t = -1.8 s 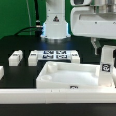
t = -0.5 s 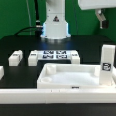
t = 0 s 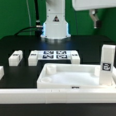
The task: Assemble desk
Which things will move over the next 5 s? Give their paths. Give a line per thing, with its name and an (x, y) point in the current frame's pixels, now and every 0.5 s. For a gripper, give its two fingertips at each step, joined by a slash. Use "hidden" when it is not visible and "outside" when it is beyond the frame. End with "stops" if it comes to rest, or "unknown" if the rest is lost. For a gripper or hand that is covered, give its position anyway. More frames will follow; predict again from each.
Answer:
white desk leg: (75, 58) (75, 58) (75, 58) (75, 58) (75, 58) (75, 58) (75, 58) (76, 58) (76, 57) (71, 49) (66, 38)
gripper: (101, 28)/outside (94, 34)/outside (82, 47)/(102, 45) (74, 47)/(92, 46) (68, 48)/(86, 48) (68, 54)/(85, 54) (69, 58)/(85, 59) (72, 59)/(82, 60) (73, 59)/(80, 59) (62, 39)/(70, 39) (61, 36)/(70, 35)

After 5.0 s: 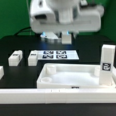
white desk leg: (66, 38) (54, 31) (49, 28) (43, 33) (46, 38) (56, 43) (50, 43) (44, 47) (44, 54) (45, 58) (45, 62)
gripper: (61, 36)/(70, 35) (48, 28)/(58, 27) (42, 20)/(54, 18) (35, 20)/(47, 20) (29, 26)/(41, 26) (51, 33)/(63, 33) (46, 29)/(58, 29) (37, 33)/(49, 33) (41, 45)/(52, 45) (40, 49)/(52, 50) (40, 51)/(51, 51)

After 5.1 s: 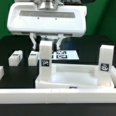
white desk top: (75, 78) (75, 78) (75, 78) (75, 78) (76, 78) (77, 78) (79, 79) (80, 79) stops
white desk leg: (105, 66) (105, 66) (105, 66) (105, 66) (107, 66) (108, 66) (111, 66) (112, 66) stops
white desk leg: (45, 63) (45, 63) (45, 63) (45, 63) (44, 63) (44, 63) (49, 64) (52, 65) stops
gripper: (40, 51)/(51, 52) (33, 51)/(58, 52) (35, 48)/(61, 46) (31, 54)/(56, 52) (34, 54)/(52, 53) (39, 54)/(49, 54) (49, 54)/(54, 56) (61, 57)/(63, 60) (47, 50)/(62, 52) (41, 51)/(65, 51) (42, 55)/(64, 53)

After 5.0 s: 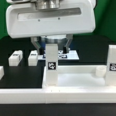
gripper: (42, 55)/(64, 53) (45, 54)/(55, 55) (47, 53)/(50, 55) (42, 52)/(57, 54) (41, 54)/(64, 54) (39, 56)/(64, 54) (45, 55)/(56, 56) (52, 53)/(55, 56) (54, 53)/(54, 56) (45, 54)/(61, 57) (39, 56)/(64, 54)

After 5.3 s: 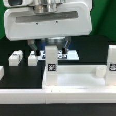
gripper: (40, 56)/(61, 54) (45, 55)/(56, 55) (52, 53)/(55, 56) (54, 54)/(53, 57) (55, 54)/(49, 57) (62, 47)/(53, 52) (72, 38)/(64, 42) (79, 42)/(77, 50) (78, 46)/(78, 53) (75, 51)/(75, 59) (72, 63)/(73, 73)

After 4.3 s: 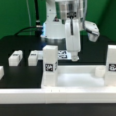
white desk top: (80, 79) (80, 79) (80, 79) (79, 79) (78, 78) (76, 77) (74, 76) (72, 75) (70, 74) stops
white desk leg: (112, 66) (112, 66) (112, 66) (112, 66) (110, 66) (108, 63) (104, 59) (100, 56) (97, 53) stops
white desk leg: (50, 67) (50, 67) (50, 67) (50, 66) (48, 66) (49, 66) (57, 66) (68, 66) (76, 66) stops
gripper: (74, 51)/(75, 59) (75, 56)/(76, 64) (73, 65)/(73, 74) (73, 68)/(73, 70) (73, 69)/(73, 70) (67, 66)/(68, 67) (60, 65)/(61, 66) (51, 65)/(52, 65) (51, 68)/(51, 68) (46, 66)/(57, 67) (38, 69)/(56, 71)

